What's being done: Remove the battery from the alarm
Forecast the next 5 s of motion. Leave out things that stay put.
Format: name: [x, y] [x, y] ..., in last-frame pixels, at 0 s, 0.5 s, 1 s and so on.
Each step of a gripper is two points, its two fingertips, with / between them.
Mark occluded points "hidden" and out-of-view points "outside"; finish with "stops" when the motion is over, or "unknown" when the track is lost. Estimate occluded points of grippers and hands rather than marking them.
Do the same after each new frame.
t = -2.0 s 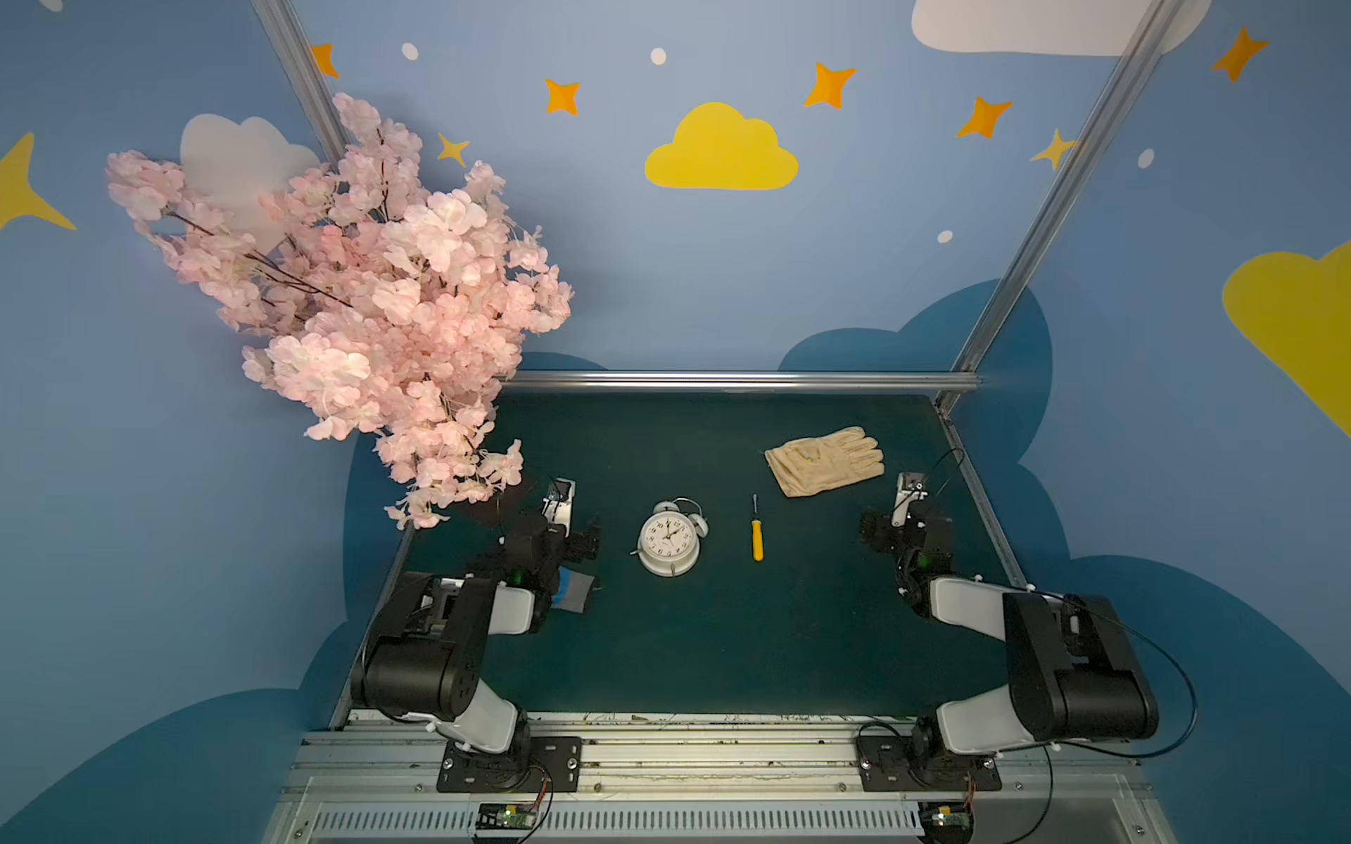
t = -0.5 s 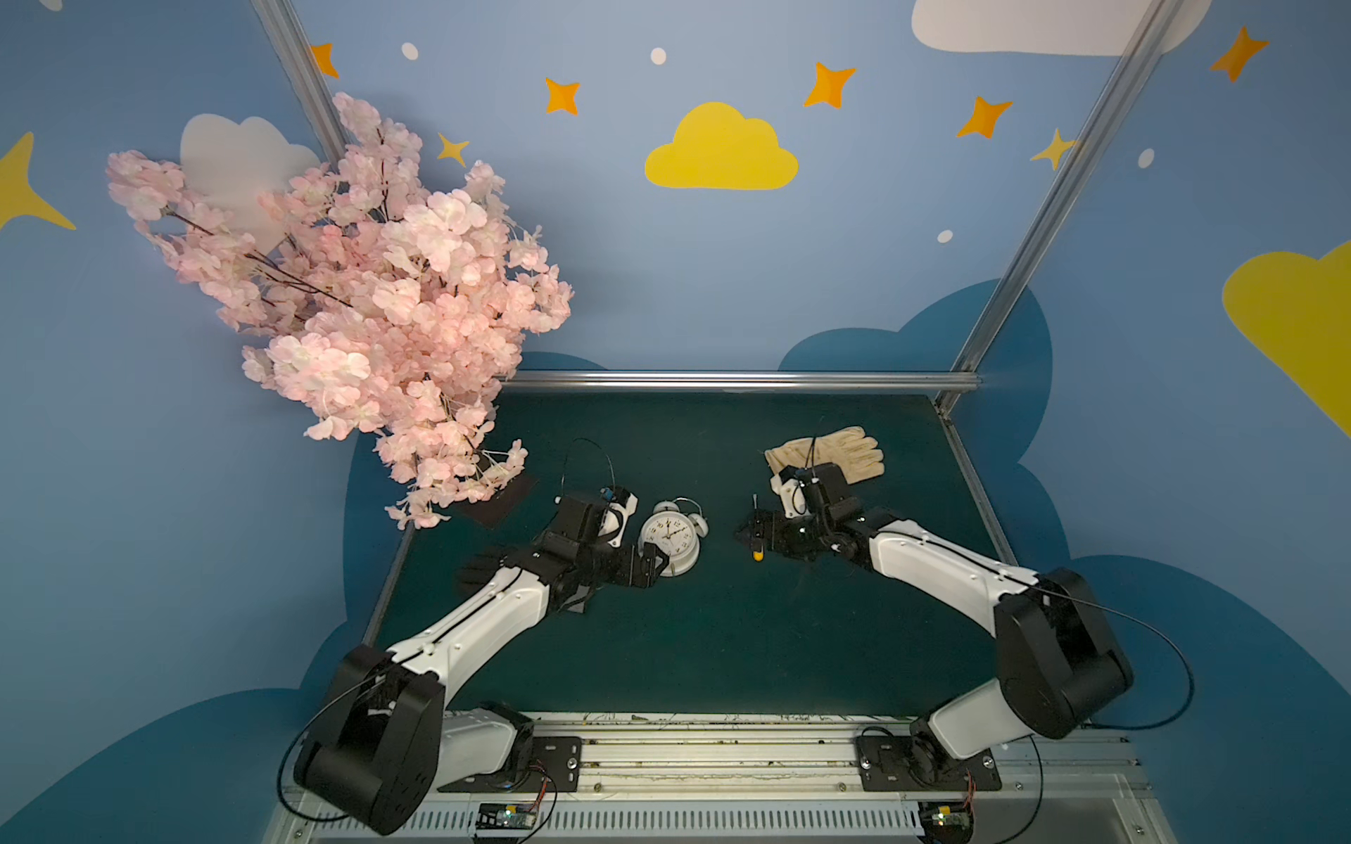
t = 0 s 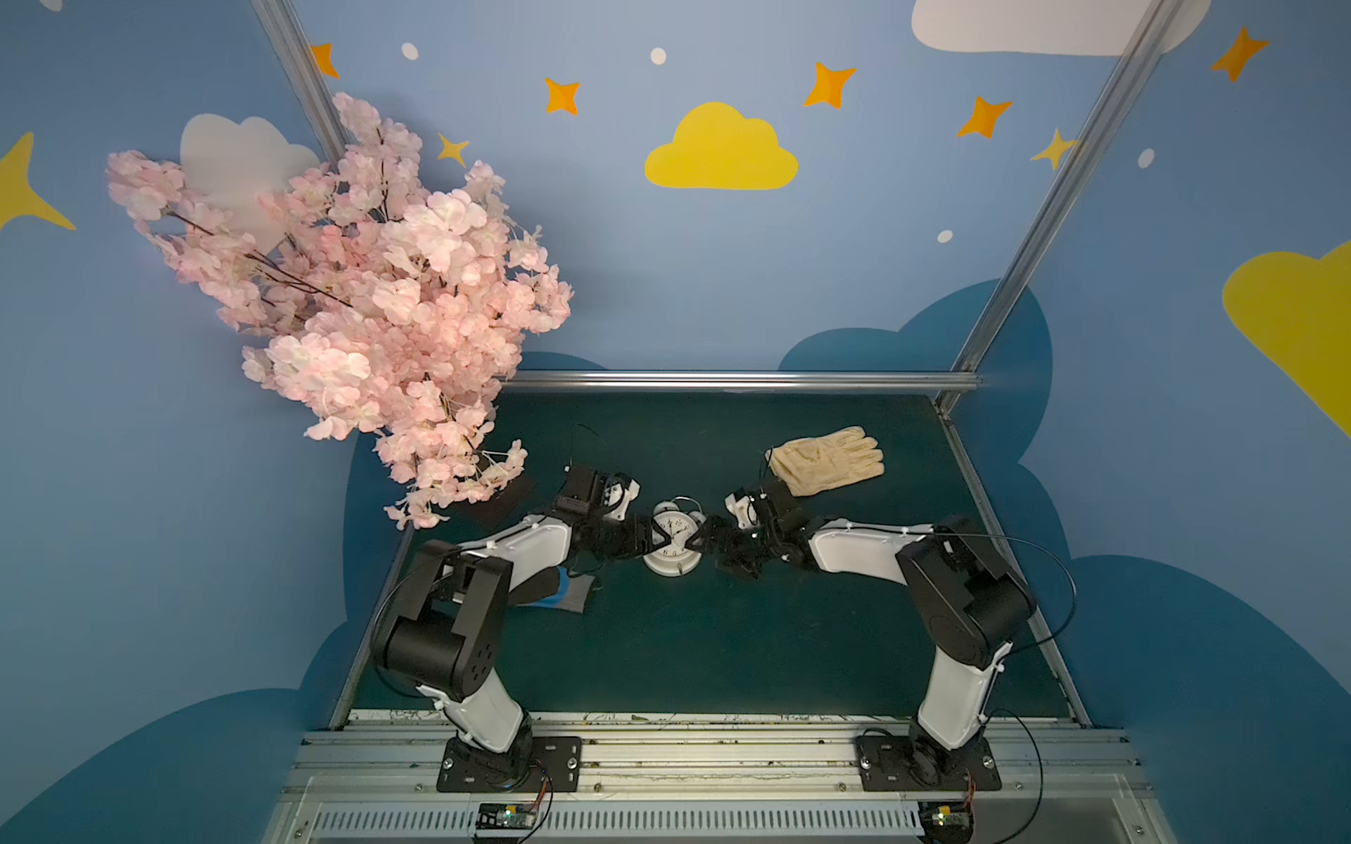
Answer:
white twin-bell alarm clock: [673, 540] [675, 540] [678, 540] [681, 540] [684, 536] [686, 529] [687, 522] [685, 510] [683, 497] [682, 496] hidden
left gripper: [667, 532]/[665, 544] [682, 538]/[688, 559] [676, 540]/[671, 558] [670, 542]/[655, 557] [671, 542]/[648, 560] [679, 531]/[652, 561] [689, 517]/[668, 550] [690, 505]/[674, 536] [692, 494]/[681, 522] [725, 511]/[706, 540] [763, 547]/[740, 572]
right gripper: [690, 534]/[690, 546] [684, 525]/[705, 546] [699, 527]/[710, 549] [714, 529]/[716, 552] [716, 529]/[715, 555] [715, 528]/[709, 557] [727, 524]/[720, 546] [745, 512]/[742, 530] [763, 499]/[764, 513] [808, 507]/[812, 520] [829, 523]/[833, 537]

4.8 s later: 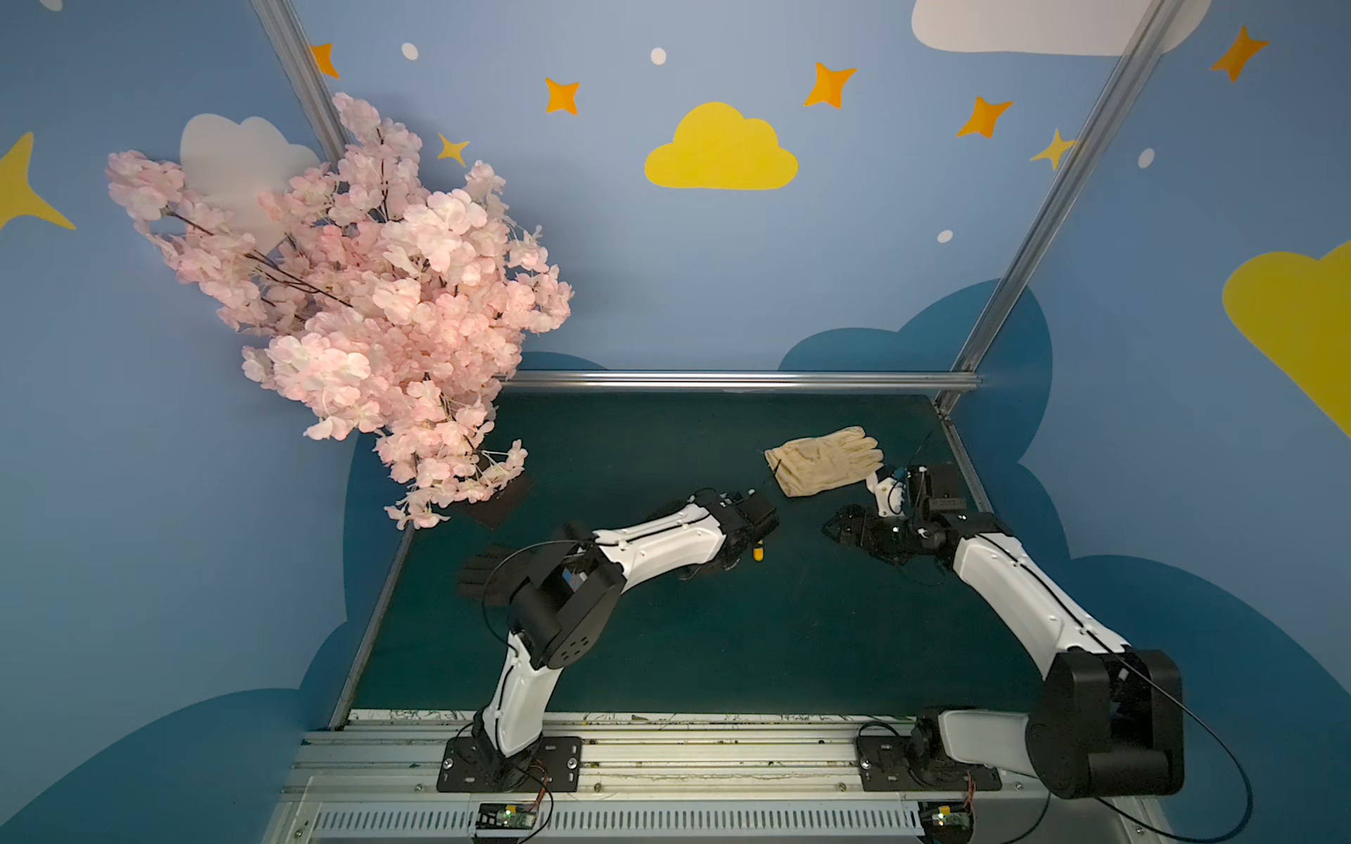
white twin-bell alarm clock: hidden [716, 555] [714, 556] [712, 556] [704, 568] [697, 579] [697, 580] [688, 568] stops
left gripper: [760, 536]/[735, 561] [767, 563]/[748, 587] [750, 550]/[731, 574] [730, 519]/[713, 538] [706, 527]/[691, 544] [692, 537]/[675, 552] [694, 552]/[680, 566] [684, 548]/[675, 563] stops
right gripper: [825, 523]/[830, 536] [834, 523]/[839, 537] [801, 537]/[807, 549] [748, 550]/[754, 562] [714, 521]/[723, 534] [719, 527]/[728, 538] [714, 564]/[725, 574] [706, 545]/[717, 557] [720, 545]/[726, 564] [717, 546]/[723, 567] [709, 546]/[716, 565]

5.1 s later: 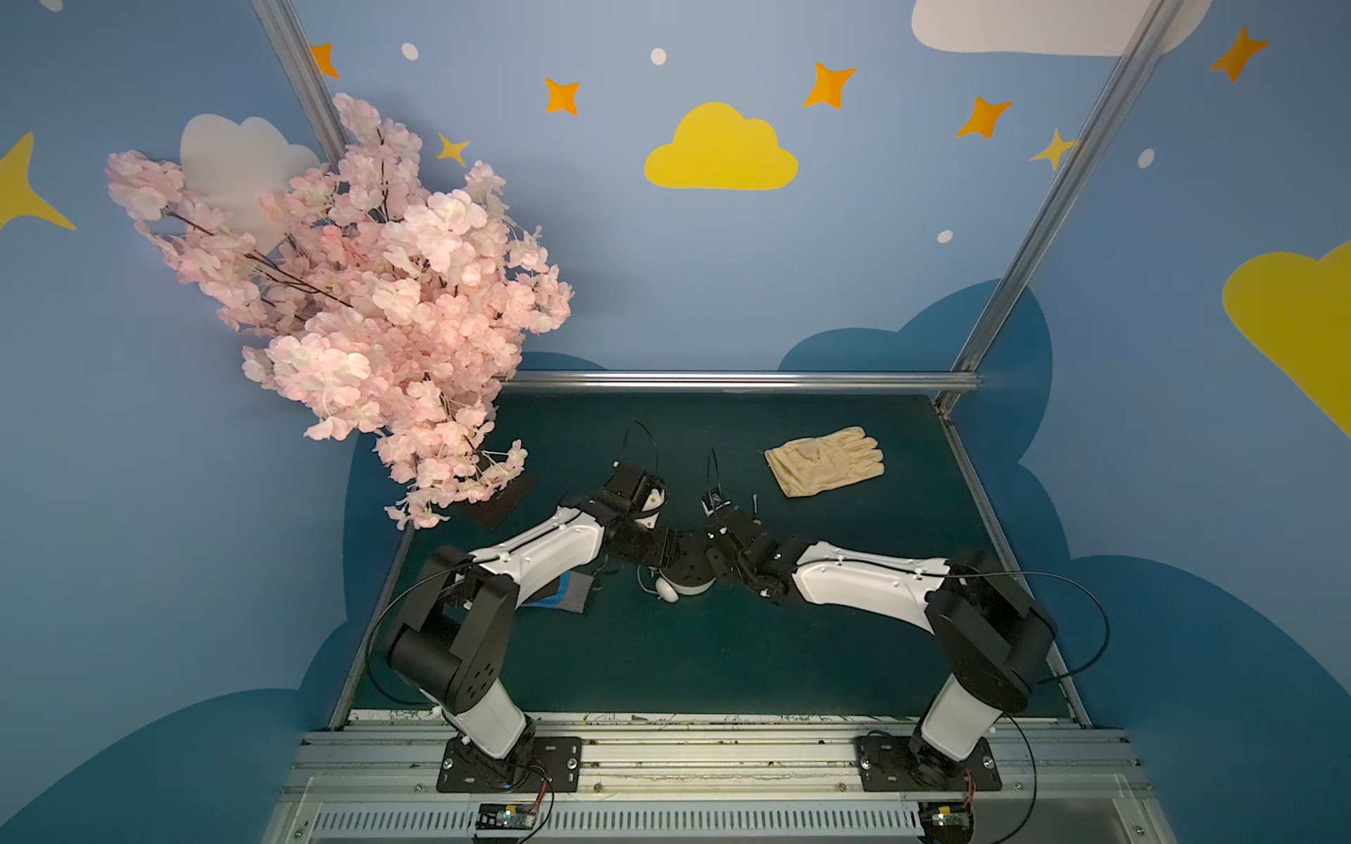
small black battery cover: [709, 555] [709, 555] hidden hidden [716, 555] [718, 555] [721, 555] [724, 555] [725, 556] [726, 557] [747, 584]
right gripper: [709, 546]/[716, 565] [704, 546]/[712, 567] [700, 548]/[710, 571] [690, 557]/[703, 577] [704, 552]/[714, 573] [712, 549]/[721, 570] [714, 550]/[722, 571] [716, 551]/[724, 572] [719, 551]/[726, 572] [721, 551]/[728, 572] [743, 543]/[749, 564]

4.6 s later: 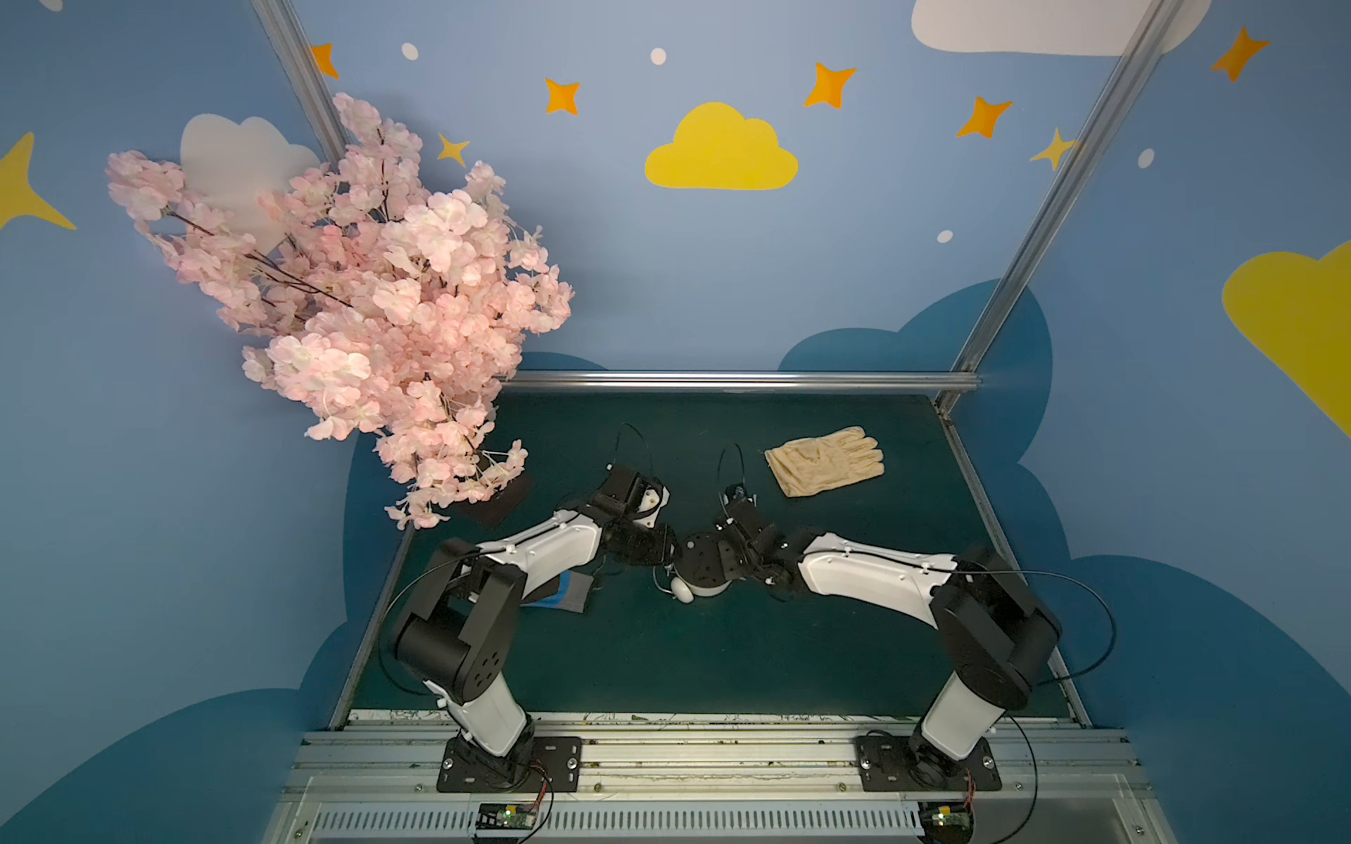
yellow-handled screwdriver: [756, 530] [756, 530] [756, 530] [756, 530] [756, 530] [756, 530] [768, 528] [769, 529] [770, 536] [741, 496] [745, 484]
small black battery cover: [726, 557] [752, 591] [778, 625] [804, 658] stops
left gripper: [682, 544]/[675, 563] [676, 544]/[671, 563] [671, 543]/[666, 562] [665, 542]/[661, 561] [665, 546]/[661, 565] [659, 530]/[659, 557] [686, 518]/[683, 537] [740, 494]/[738, 509] [749, 500]/[749, 512] [720, 474]/[718, 483] [726, 459]/[725, 467]
right gripper: [722, 551]/[728, 572] [749, 542]/[754, 563] [776, 532]/[780, 554] [802, 523]/[806, 544] [800, 542]/[802, 559] [749, 525]/[764, 528] [761, 525]/[773, 532] [770, 535]/[781, 547] [768, 540]/[779, 553] [764, 491]/[783, 513] [764, 466]/[777, 499]

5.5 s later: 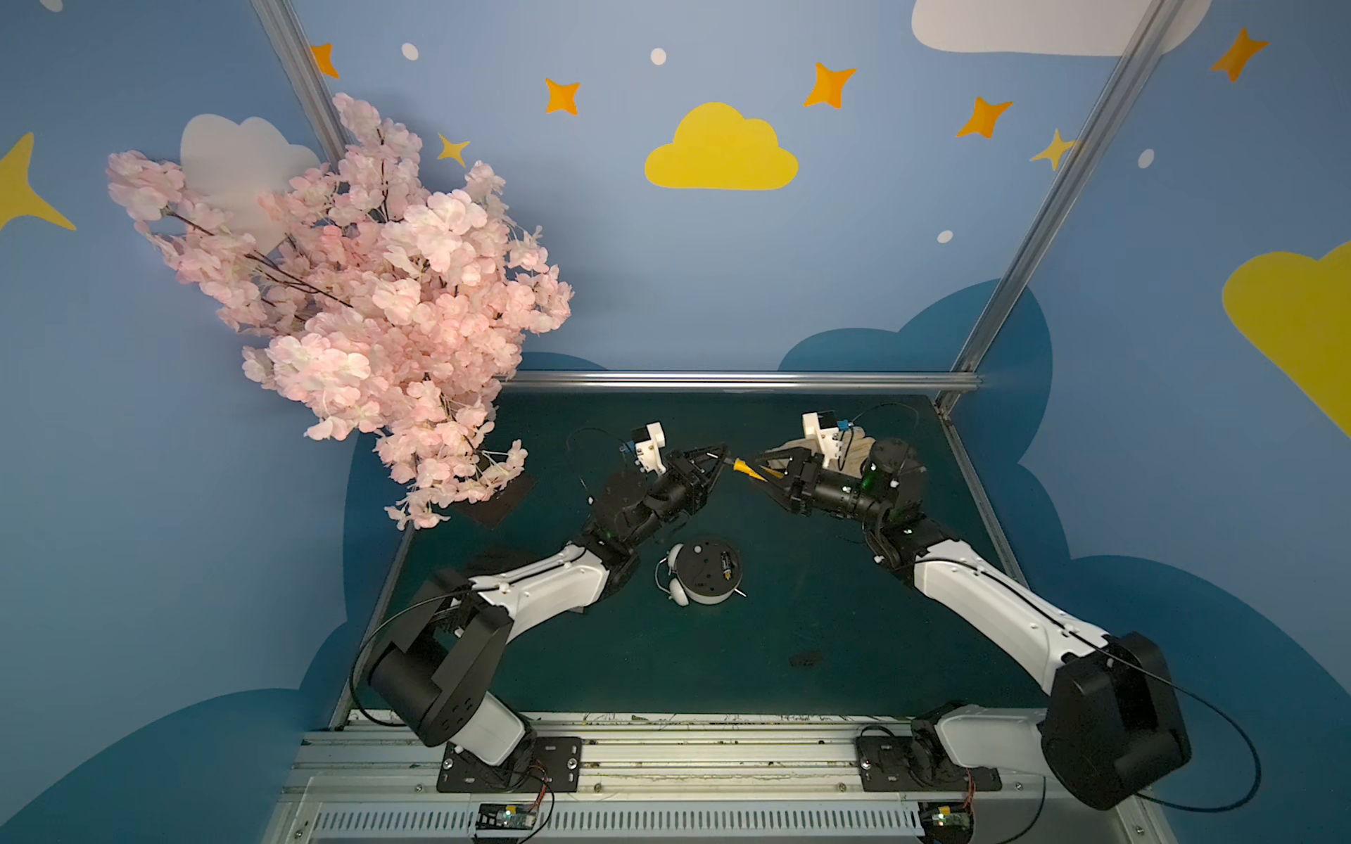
yellow-handled screwdriver: [749, 471] [757, 480] [774, 527] [762, 555] [750, 556] [742, 555] hidden [758, 555] hidden hidden hidden
left gripper: [724, 447]/[720, 460] [720, 466]/[713, 490] [704, 517]/[698, 540] [709, 541]/[693, 562] [708, 547]/[691, 569] [704, 553]/[689, 576] [703, 555]/[688, 578] [700, 553]/[687, 577] [700, 548]/[685, 570] [702, 540]/[683, 562] [703, 536]/[682, 557]
right gripper: [758, 458]/[768, 485] [767, 473]/[771, 489] [791, 512]/[796, 528] [766, 542]/[774, 552] [748, 546]/[757, 555] [736, 546]/[747, 555] [720, 553]/[730, 561] [751, 548]/[759, 558] [757, 552]/[764, 562] [749, 559]/[757, 570] [739, 570]/[749, 580]

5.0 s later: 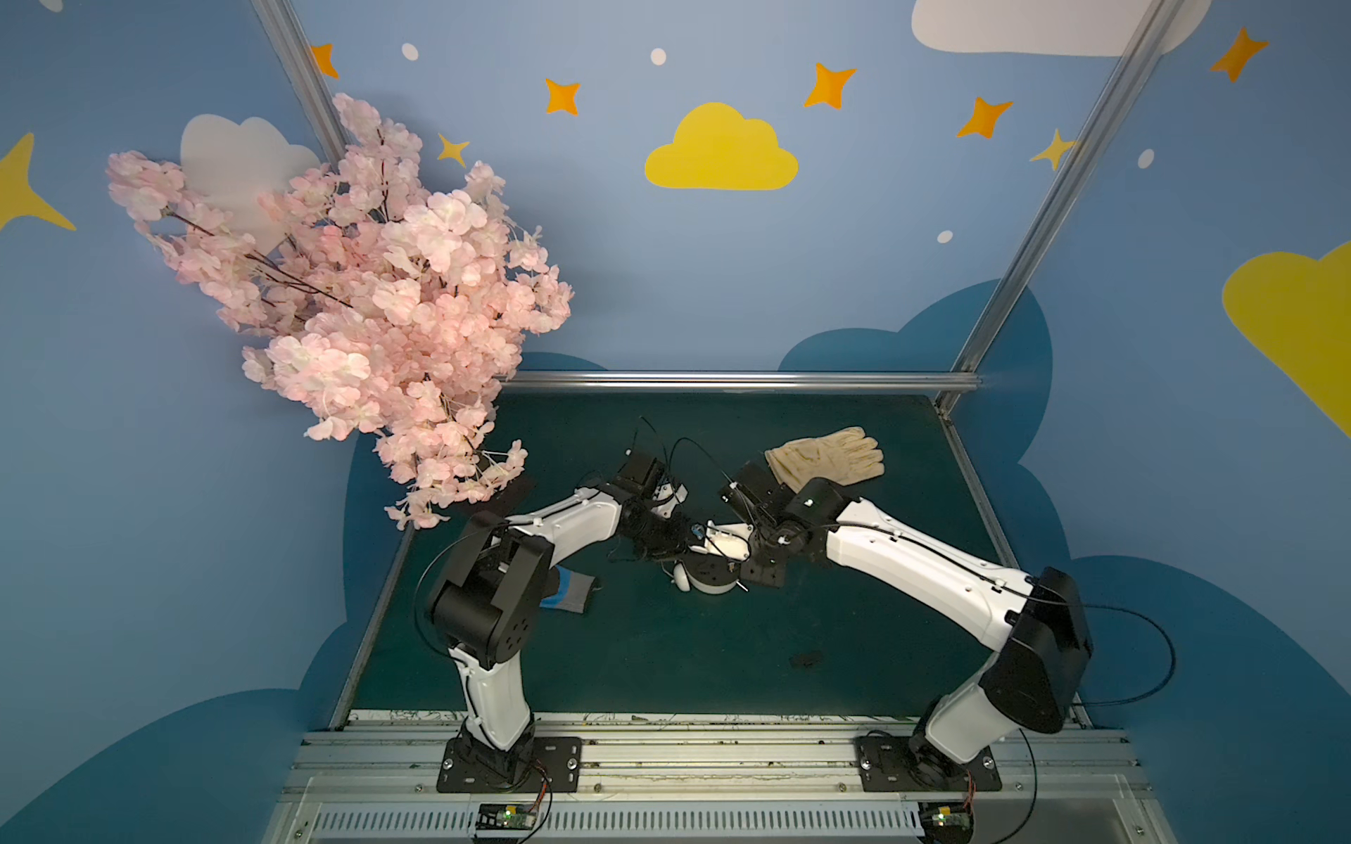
yellow-handled screwdriver: hidden hidden hidden hidden hidden hidden hidden [762, 533] [762, 526] [720, 480] [789, 501]
left gripper: [703, 536]/[682, 557] [703, 536]/[682, 557] [703, 536]/[682, 557] [703, 539]/[684, 562] [703, 547]/[685, 569] [704, 549]/[687, 568] [712, 509]/[694, 520] [705, 513]/[688, 526] [701, 517]/[684, 529] stops
right gripper: [739, 570]/[749, 580] [737, 570]/[747, 580] [733, 572]/[743, 582] [699, 567]/[706, 579] [710, 552]/[716, 565] [737, 536]/[744, 549] [792, 520]/[799, 538] [769, 524]/[775, 537] [770, 517]/[775, 530] [732, 475]/[736, 488] [795, 493]/[801, 506]

